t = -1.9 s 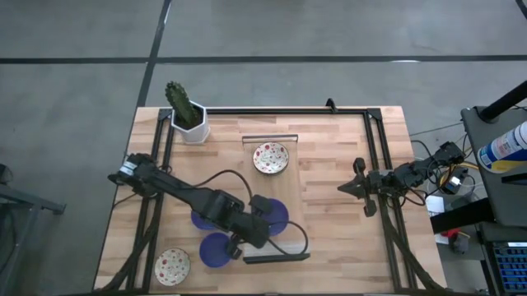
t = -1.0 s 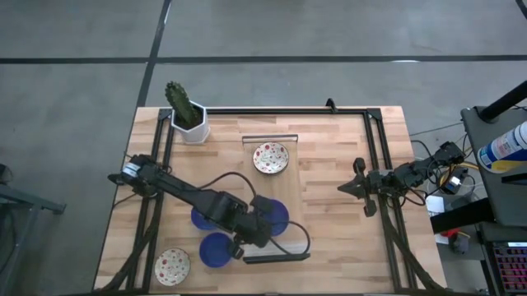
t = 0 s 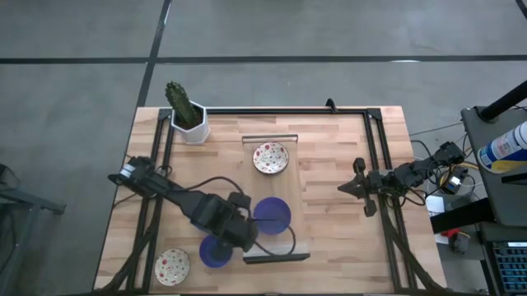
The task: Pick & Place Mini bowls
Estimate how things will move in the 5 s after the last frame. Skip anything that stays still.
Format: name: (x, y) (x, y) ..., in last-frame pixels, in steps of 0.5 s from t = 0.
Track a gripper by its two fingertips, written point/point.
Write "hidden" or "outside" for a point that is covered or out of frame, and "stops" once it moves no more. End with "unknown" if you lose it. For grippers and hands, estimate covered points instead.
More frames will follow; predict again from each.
blue bowl: (207, 214) (207, 214) (207, 214) (207, 214) (207, 214) (206, 213) (201, 211) (198, 204) (209, 197) (231, 201) (253, 200)
robot's left gripper: (240, 229)/(238, 233) (220, 225)/(219, 229) (204, 221)/(204, 228) (201, 227)/(200, 234) (202, 227)/(201, 234) (200, 226)/(200, 232) (200, 228)/(200, 228) (200, 223)/(200, 223) (209, 218)/(209, 218) (227, 220)/(227, 220) (246, 217)/(246, 217)

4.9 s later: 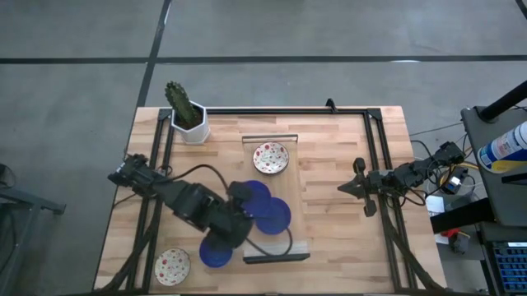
blue bowl: (251, 200) (264, 203) (269, 210) stops
robot's left gripper: (244, 218)/(244, 218) (255, 217)/(255, 217) (258, 226)/(258, 226) (260, 224)/(260, 224) (260, 222)/(258, 225) (257, 217)/(254, 221) (241, 231)/(239, 235) (228, 239)/(227, 243) (217, 242)/(216, 246) (216, 261)/(215, 265) (215, 268)/(214, 272)

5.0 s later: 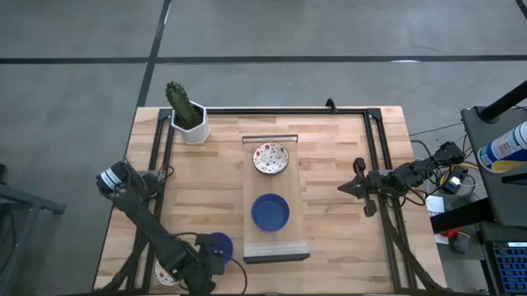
blue bowl: (216, 250) (217, 246) (213, 235) (210, 223) (220, 217) (239, 213) (258, 209) (267, 209) stops
robot's left gripper: (215, 268)/(214, 273) (215, 264)/(215, 266) (211, 257)/(211, 257) (208, 246)/(208, 247) (215, 232)/(215, 232) (235, 224)/(235, 224) (248, 218)/(248, 218) (255, 222)/(255, 222) stops

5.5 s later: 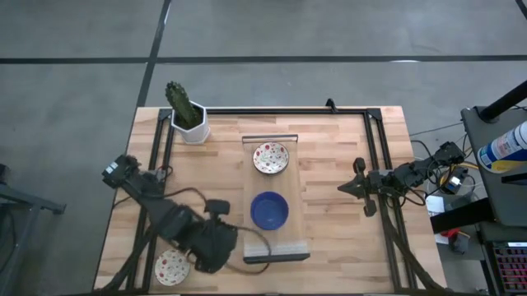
white floral bowl: (172, 267) (172, 267) (172, 267) (172, 267) (172, 267) (172, 264) (174, 255) (187, 242) (192, 221) (210, 208) (225, 191)
robot's left gripper: (228, 236)/(227, 241) (206, 257)/(206, 262) (192, 282)/(193, 287) (185, 281)/(186, 285) (184, 278)/(186, 282) (179, 277)/(180, 280) (178, 271)/(178, 272) (191, 258)/(191, 258) (193, 237)/(193, 237) (212, 228)/(212, 228) (225, 210)/(225, 210)

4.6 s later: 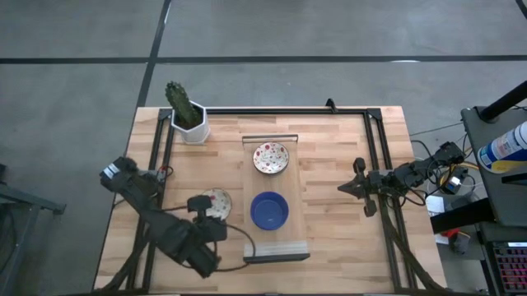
white floral bowl: (214, 206) (227, 186) (241, 162) (257, 143) (271, 151) (273, 154) (272, 153) stops
robot's left gripper: (215, 224)/(215, 224) (228, 205)/(228, 205) (239, 179)/(239, 179) (254, 158)/(254, 158) (264, 165)/(264, 165) (266, 167)/(266, 167) (265, 167)/(265, 167) (263, 168)/(263, 168) (265, 166)/(264, 169) (261, 159)/(260, 164) (249, 166)/(249, 166)

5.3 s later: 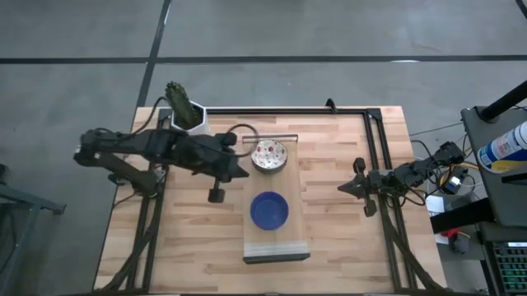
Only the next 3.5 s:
robot's left gripper: (248, 173)/(248, 173) (225, 178)/(225, 178) (206, 183)/(206, 183) (206, 178)/(206, 178) (209, 184)/(209, 184) stops

